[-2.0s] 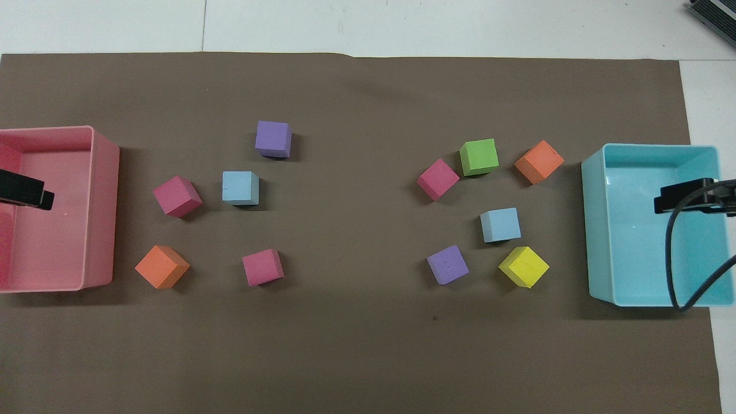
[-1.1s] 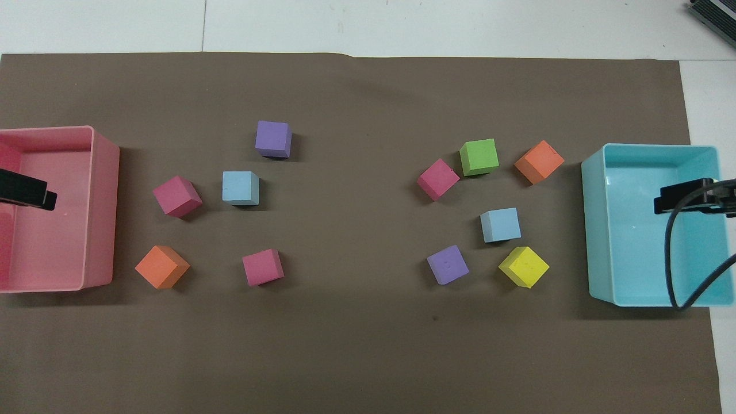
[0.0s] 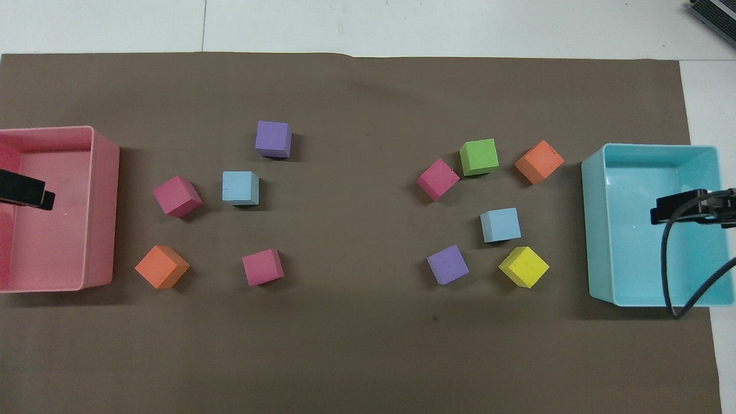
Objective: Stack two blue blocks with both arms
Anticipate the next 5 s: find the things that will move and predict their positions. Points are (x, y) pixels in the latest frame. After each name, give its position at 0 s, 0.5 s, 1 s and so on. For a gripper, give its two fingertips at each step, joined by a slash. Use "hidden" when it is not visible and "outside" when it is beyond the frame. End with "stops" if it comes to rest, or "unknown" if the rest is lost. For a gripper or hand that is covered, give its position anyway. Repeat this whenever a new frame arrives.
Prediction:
robot's right gripper: (726, 219)/(659, 215) (708, 220)/(643, 218) (655, 211)/(596, 213) (614, 196)/(561, 199) (571, 188)/(524, 192) (540, 201)/(497, 207) (531, 211)/(490, 216) (528, 219)/(489, 225) (527, 221)/(489, 228) (517, 223)/(493, 227) (519, 212)/(494, 216)

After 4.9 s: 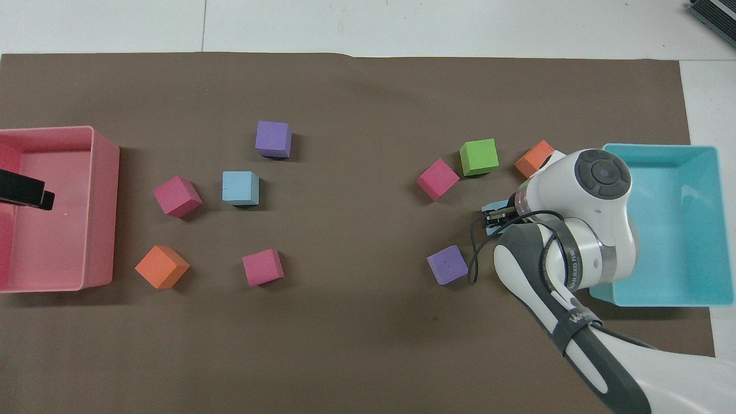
light blue block: (500, 217) (494, 206) (458, 201) (382, 206) (368, 210) hidden hidden hidden (360, 225) stops
robot's right gripper: (518, 216)/(494, 220) (518, 205)/(491, 208) (471, 202)/(444, 202) (397, 210)/(370, 207) (377, 206)/(351, 203) (381, 212)/(356, 212) (380, 219)/(355, 222) (379, 220)/(355, 222) (378, 224)/(353, 226) (384, 224)/(348, 227) (393, 208)/(350, 211)

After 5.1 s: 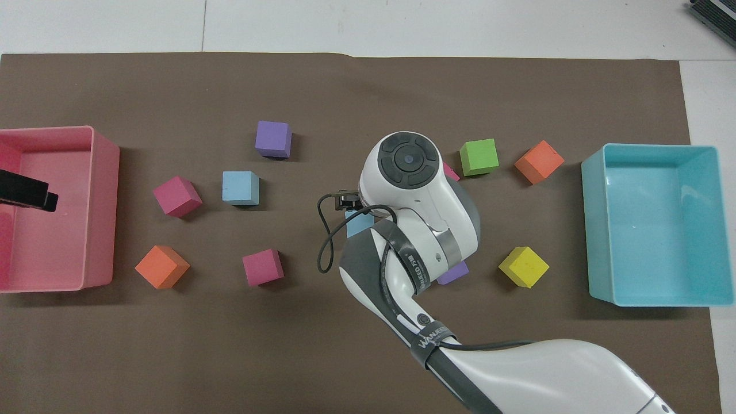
robot's left gripper: (44, 201)/outside (45, 202)/outside (81, 180)/(13, 175) (151, 173)/(94, 169) (193, 175)/(143, 172) (229, 169)/(184, 170) (245, 167)/(203, 171) (255, 177)/(215, 181) (257, 184)/(217, 188) (256, 183)/(218, 187) (250, 183)/(226, 185)
robot's right gripper: (400, 203)/(357, 204) (434, 186)/(390, 184) (416, 200)/(398, 199) (411, 210)/(411, 210) (404, 215)/(404, 215) (402, 218)/(402, 218) (398, 220)/(398, 220) stops

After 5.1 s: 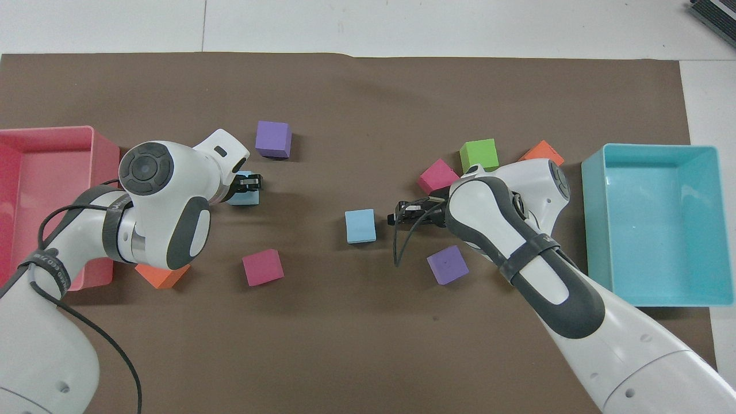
light blue block: (240, 187) (240, 184) (268, 194) (310, 205) (338, 209) hidden hidden hidden hidden hidden hidden
robot's left gripper: (250, 183)/(226, 185) (250, 180)/(225, 181) (272, 187)/(245, 190) (319, 200)/(292, 207) (352, 208)/(325, 213) (365, 212)/(338, 216) (369, 215)/(343, 219) (369, 216)/(343, 220) (373, 217)/(347, 221) stops

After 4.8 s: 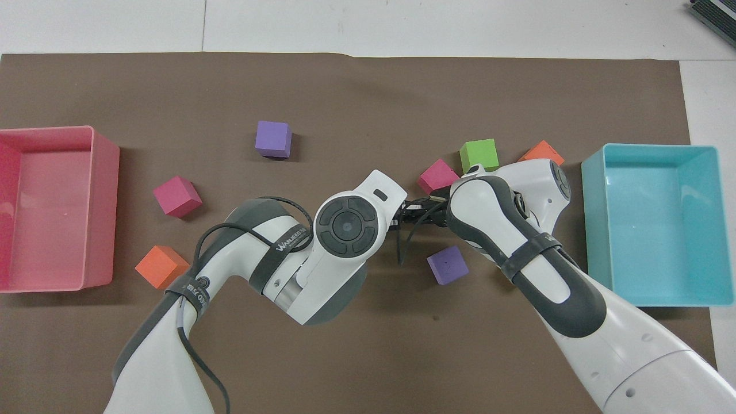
robot's left gripper: (373, 222)/(347, 225) (372, 220)/(346, 224) (370, 218)/(344, 222) (370, 217)/(344, 221) (370, 217)/(344, 221) (377, 216)/(334, 221) (372, 211)/(326, 217) (305, 202)/(252, 204) (172, 178)/(112, 178) (79, 198)/(10, 194) (65, 200)/outside
robot's right gripper: (394, 218)/(394, 218) (394, 218)/(394, 218) (394, 218)/(394, 218) (394, 218)/(394, 218) (394, 218)/(394, 218) (394, 218)/(394, 218) (397, 216)/(397, 216) (400, 212)/(400, 212) (407, 204)/(407, 204) (442, 198)/(432, 196) (516, 187)/(477, 185)

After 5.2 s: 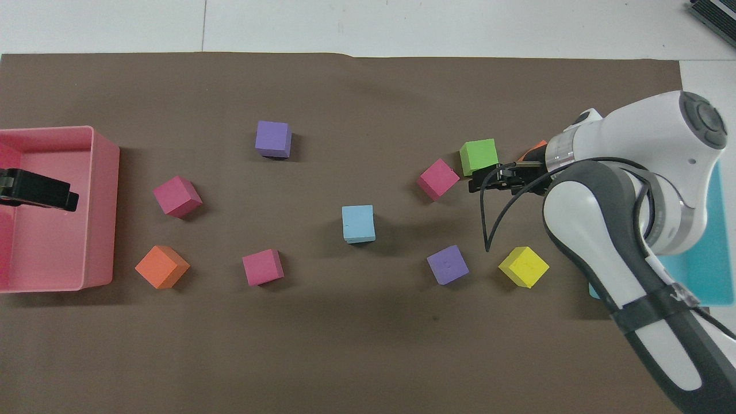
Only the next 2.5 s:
robot's right gripper: (539, 183)/(496, 181) (562, 176)/(510, 173) (628, 186)/(567, 178) (695, 201)/(630, 192) (726, 210)/(658, 205) (730, 205)/(663, 200)

